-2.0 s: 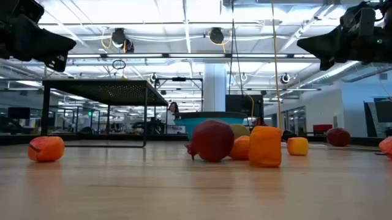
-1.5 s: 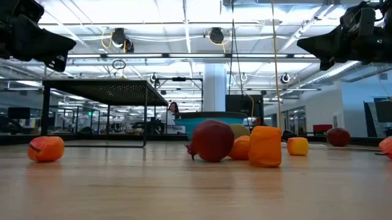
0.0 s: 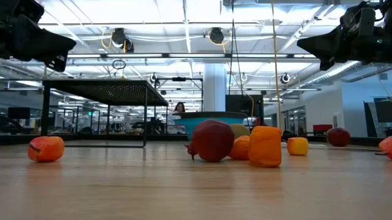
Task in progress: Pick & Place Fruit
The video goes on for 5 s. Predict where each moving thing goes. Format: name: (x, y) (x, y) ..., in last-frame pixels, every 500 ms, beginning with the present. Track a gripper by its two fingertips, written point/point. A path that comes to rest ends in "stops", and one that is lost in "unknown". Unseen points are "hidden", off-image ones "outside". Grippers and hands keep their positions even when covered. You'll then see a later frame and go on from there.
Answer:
robot's right gripper: (295, 58)/(295, 58) (298, 44)/(298, 44) (261, 59)/(261, 59) (245, 79)/(245, 79) (240, 73)/(240, 73) (238, 80)/(239, 80) (221, 100)/(223, 97) (219, 106)/(220, 104) (217, 111)/(218, 109) (217, 113)/(219, 111) (215, 120)/(217, 118)

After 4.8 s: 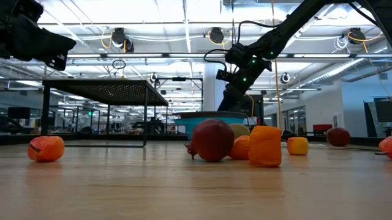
blue and gray colander: (211, 127) (213, 126) (214, 125) (215, 126) (215, 127) (213, 126) (211, 126) (210, 126) (217, 116) (218, 99) (218, 83)
robot's right gripper: (217, 113)/(218, 111) (214, 120)/(215, 118) (210, 113)/(212, 110) (215, 114)/(217, 111) (213, 121)/(215, 118) (213, 121)/(214, 119) (214, 120)/(214, 120) (215, 119)/(215, 119) (223, 88)/(223, 88) (226, 69)/(226, 69) (222, 58)/(222, 58)

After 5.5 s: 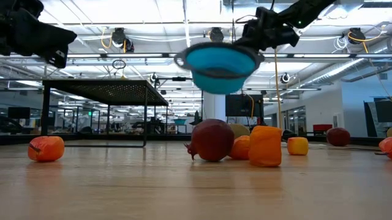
blue and gray colander: (219, 67) (218, 45) (212, 39) (206, 36) (199, 39) (197, 42) (199, 45) (191, 55) (177, 62) (164, 58) (151, 54)
robot's left gripper: (75, 35)/(73, 33) (80, 14)/(78, 13) outside (150, 16)/outside (158, 33)/(160, 12) (161, 32)/(161, 29) (161, 29)/(161, 29) (154, 27)/(154, 27) (144, 24)/(144, 24) (132, 13)/(132, 13) (124, 23)/(124, 23)
robot's right gripper: (233, 42)/(233, 42) (230, 23)/(230, 23) (223, 13)/(223, 13) (220, 12)/(220, 12) (218, 13)/(218, 13) (215, 14)/(215, 14) (216, 14)/(215, 16) (219, 18)/(214, 28) (222, 26)/(218, 37) (223, 26)/(218, 37) (225, 22)/(220, 34)

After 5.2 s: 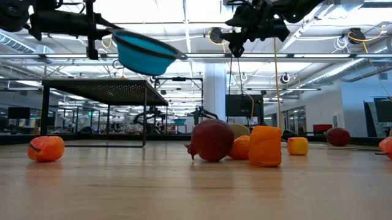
blue and gray colander: (146, 52) (142, 61) (137, 68) (137, 71) (142, 75) (141, 75) (139, 75) (138, 75) (135, 75) (132, 74) (132, 74)
robot's left gripper: (121, 29)/(121, 29) (117, 40)/(117, 40) (113, 47)/(113, 47) (114, 52)/(114, 52) (120, 56)/(120, 56) (118, 60)/(118, 60) (117, 60)/(117, 59) (115, 60)/(115, 59) (112, 64)/(113, 62) (107, 62)/(107, 61) (107, 61)/(108, 60)
robot's right gripper: (225, 22)/(220, 34) (233, 33)/(226, 40) stops

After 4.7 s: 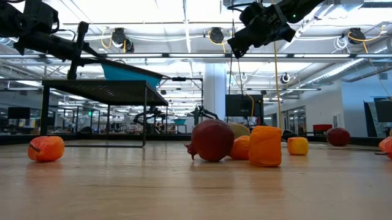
robot's left gripper: (107, 62)/(107, 61) (107, 61)/(108, 59) (108, 60)/(108, 59) (108, 60)/(108, 59) (107, 63)/(108, 55) (107, 68)/(110, 54) (103, 70)/(107, 56) (100, 75)/(104, 61) (99, 77)/(103, 63) (95, 81)/(100, 68) (90, 70)/(95, 55)

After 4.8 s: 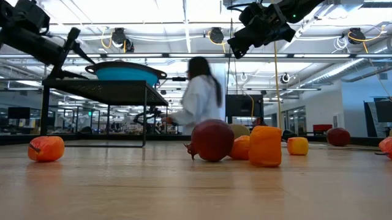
robot's left gripper: (90, 78)/(96, 65) (86, 63)/(90, 47) (76, 58)/(81, 41) (49, 5)/outside (46, 2)/outside (49, 14)/outside (61, 4)/outside (83, 6)/outside (108, 14)/(104, 0) (133, 22)/(130, 8) (123, 36)/(122, 20)

